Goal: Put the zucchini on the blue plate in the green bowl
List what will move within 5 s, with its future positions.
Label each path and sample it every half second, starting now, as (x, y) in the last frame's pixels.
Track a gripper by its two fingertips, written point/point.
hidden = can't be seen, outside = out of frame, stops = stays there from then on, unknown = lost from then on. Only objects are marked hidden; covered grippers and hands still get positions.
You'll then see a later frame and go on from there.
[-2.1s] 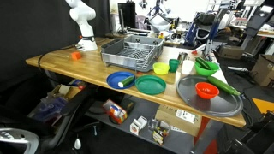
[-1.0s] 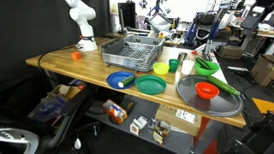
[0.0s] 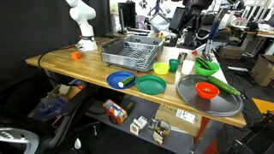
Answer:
gripper: (185, 44)/(173, 45) (186, 42)/(174, 43) (169, 44)/(154, 45) (146, 55)/(130, 56) (146, 54)/(130, 54) (141, 58)/(123, 58) (130, 62)/(114, 58) (131, 63)/(116, 59) (131, 75)/(121, 70) (132, 80)/(123, 74) (131, 83)/(123, 77)

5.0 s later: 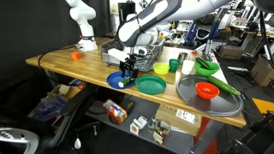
cut zucchini piece: (127, 81) (126, 80) (123, 74) (123, 63) (135, 55) (153, 51) (165, 54) (170, 51) (183, 53) (195, 58) (201, 59)
gripper: (131, 83)/(123, 77) (129, 83)/(124, 80) (126, 78)/(122, 75) (122, 65)/(118, 62) (130, 53)/(127, 50) (154, 54)/(152, 49) (164, 56)/(163, 51) (167, 55)/(166, 50) (193, 49)/(194, 45) (195, 60)/(197, 56) (198, 60)/(202, 57)

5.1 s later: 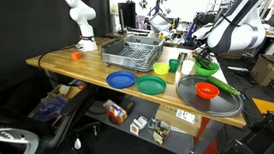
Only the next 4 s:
cut zucchini piece: (202, 59) (208, 57) (207, 59) (205, 63) stops
gripper: (199, 59)/(203, 56) (205, 57)/(210, 54) (205, 60)/(209, 57) (200, 62)/(205, 59) (199, 63)/(203, 60) (197, 63)/(203, 58) (193, 54)/(202, 47) (190, 55)/(198, 47) (201, 67)/(202, 56)

